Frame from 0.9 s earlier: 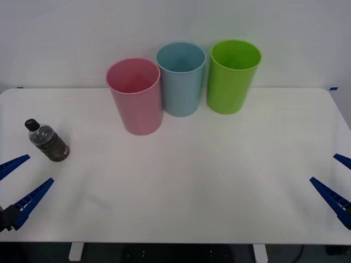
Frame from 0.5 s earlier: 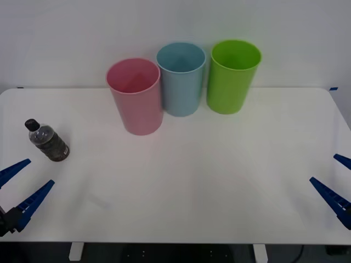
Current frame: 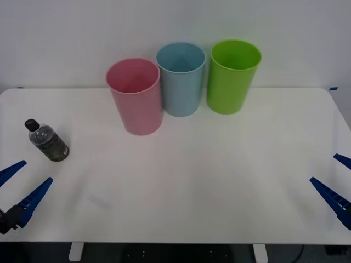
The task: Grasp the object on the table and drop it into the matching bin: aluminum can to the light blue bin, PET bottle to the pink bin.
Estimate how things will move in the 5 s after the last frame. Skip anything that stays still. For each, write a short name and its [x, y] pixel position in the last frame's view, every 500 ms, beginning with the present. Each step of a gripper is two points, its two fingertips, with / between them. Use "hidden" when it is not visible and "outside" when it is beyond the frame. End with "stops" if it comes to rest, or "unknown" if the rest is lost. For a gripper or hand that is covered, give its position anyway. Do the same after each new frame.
PET bottle with black cap: [49, 142] [49, 142] [49, 142] [49, 142] [49, 142] [49, 142] [49, 142] [49, 142] [49, 142] [47, 127] [44, 110]
robot's left gripper: [48, 179]/[24, 163] [47, 173]/[19, 165] [42, 169]/[10, 169] [41, 164]/[10, 167] [48, 152]/[19, 154] [58, 144]/[29, 146] [63, 136]/[34, 137] [64, 134]/[37, 135] [54, 134]/[47, 134] [51, 131]/[44, 131] [49, 112]/[41, 111]

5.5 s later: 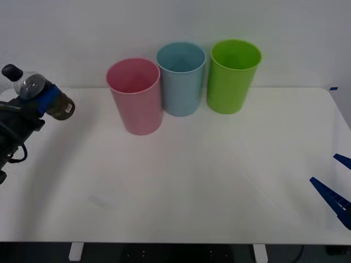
PET bottle with black cap: [42, 94] [50, 63] [68, 42] [99, 38] [117, 36] [126, 66] [133, 93] [132, 98] stops
robot's left gripper: [50, 85]/[43, 84] [56, 52]/[50, 52] [76, 31]/[70, 31] [110, 31]/[104, 29] [127, 30]/[120, 28] [131, 31]/[117, 27] [135, 32]/[108, 27] [112, 38]/[88, 36] [71, 60]/[48, 57] [41, 95]/[13, 84] [21, 131]/outside

